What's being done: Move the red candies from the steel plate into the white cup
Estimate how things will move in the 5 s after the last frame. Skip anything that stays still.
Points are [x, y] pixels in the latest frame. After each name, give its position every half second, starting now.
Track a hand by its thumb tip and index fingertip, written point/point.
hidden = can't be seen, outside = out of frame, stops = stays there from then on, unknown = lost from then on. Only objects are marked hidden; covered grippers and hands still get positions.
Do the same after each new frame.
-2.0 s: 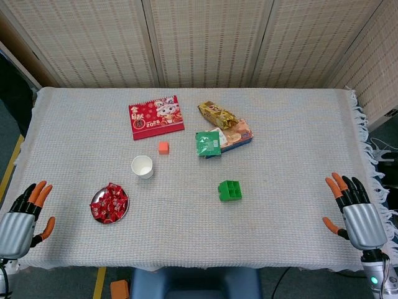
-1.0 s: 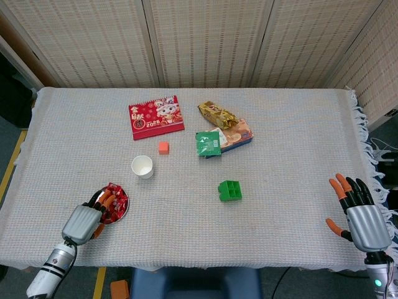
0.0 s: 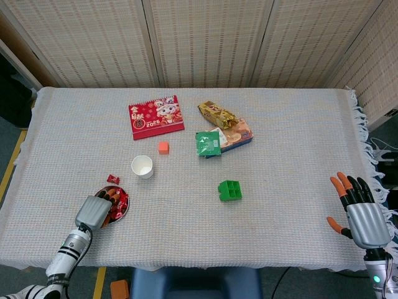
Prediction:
red wrapped candy: [114, 205] [114, 205] [114, 205] [115, 204] [116, 197] [127, 178] [138, 167] [144, 166] [147, 167] [146, 169] [144, 169]
red wrapped candy: [123, 203] [124, 205] [129, 209] [142, 212] stops
red wrapped candy: [119, 213] [120, 214] [124, 221] stops
left robot hand: [110, 216]/[119, 196] [113, 214]/[118, 199] [113, 211]/[116, 201] [114, 209]/[115, 200] [114, 199]/[115, 191] [124, 176]/[125, 169] [136, 163]/[137, 157] [143, 162]/[144, 156] [145, 162]/[148, 154] [145, 164]/[150, 152] [124, 173]/[129, 156]

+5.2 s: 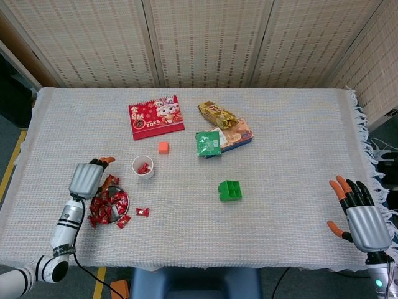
red wrapped candy: [105, 211] [105, 211] [105, 211] [105, 211] [105, 211] [105, 211] [106, 211] [106, 211] [107, 212] [107, 211] [115, 192]
left robot hand: [110, 178]/[114, 159] [108, 184]/[113, 168] [111, 184]/[116, 170] [113, 184]/[117, 171] [116, 185]/[120, 171] [118, 190]/[124, 175] [107, 212]/[116, 195] [100, 222]/[108, 204] [102, 220]/[108, 205] [104, 217]/[107, 205] [111, 195]/[114, 185]

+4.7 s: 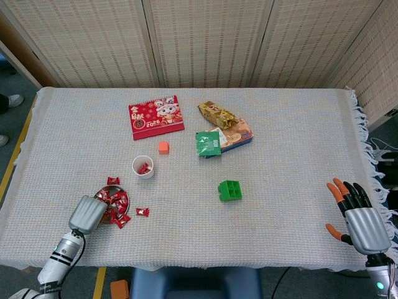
red wrapped candy: [108, 211] [120, 179] [139, 164] [148, 164] [145, 166] stops
left robot hand: [104, 216]/[106, 205] [116, 181]/[119, 171] [137, 166]/[140, 156] [147, 164]/[150, 155] [144, 166]/[146, 158] [144, 168]/[149, 154] [143, 171]/[152, 154] [125, 213]/[136, 193] [128, 224]/[140, 207] [136, 223]/[147, 208] [135, 223]/[142, 211]
right robot hand: [326, 225]/[328, 184] [328, 224]/[329, 183] [329, 222]/[331, 182] [330, 222]/[333, 181] [330, 222]/[332, 181] [330, 223]/[333, 182] [330, 223]/[332, 182] [325, 227]/[324, 186] [322, 230]/[320, 189] [324, 230]/[322, 189] [324, 229]/[324, 189]

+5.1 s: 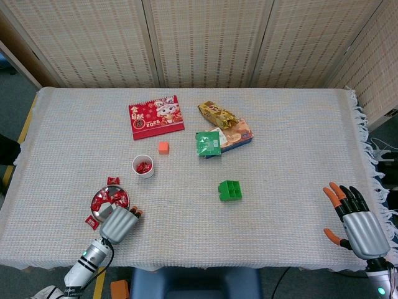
red wrapped candy: hidden [131, 218] [141, 199] [160, 173] [152, 163] hidden [146, 164] stops
red wrapped candy: [92, 222] [92, 222] [92, 222] [92, 222] [92, 222] [92, 222] [92, 222] [92, 222] [93, 224] [97, 229] [102, 234]
left robot hand: [134, 222]/[141, 212] [132, 220]/[137, 212] [141, 201]/[147, 192] [161, 174]/[166, 164] [153, 165]/[157, 154] [148, 173]/[156, 155] [116, 200]/[126, 178] [87, 222]/[94, 201] [88, 228]/[93, 209] [98, 235]/[103, 216] [104, 239]/[112, 221]

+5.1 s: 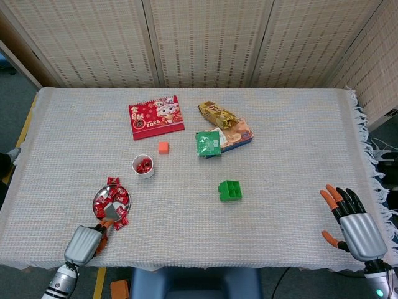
red wrapped candy: [103, 234] [101, 234] [106, 227] [125, 191] [145, 165] [146, 166] [143, 168] stops
left robot hand: [105, 240]/[114, 221] [101, 240]/[106, 225] [106, 230]/[109, 220] [125, 195]/[130, 184] [142, 169]/[146, 156] [137, 179]/[144, 162] [132, 202]/[143, 181] [137, 224]/[151, 201] [133, 223]/[147, 201] [124, 226]/[138, 201] [120, 232]/[132, 209]

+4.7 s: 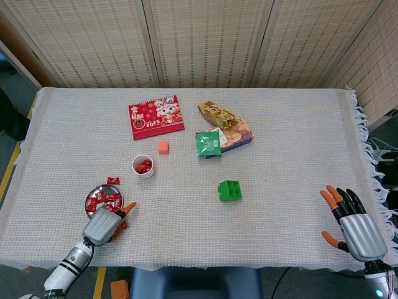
red wrapped candy: [121, 227] [121, 227] [120, 227] [118, 229] hidden hidden hidden [147, 161] stops
left robot hand: [122, 229]/[136, 203] [119, 234]/[130, 213] [117, 237]/[126, 221] [119, 234]/[123, 224] [120, 221]/[124, 211] [129, 187]/[131, 176] [144, 164]/[147, 152] [149, 162]/[156, 141] [119, 178]/[124, 153] [111, 179]/[116, 164] [118, 182]/[123, 167]

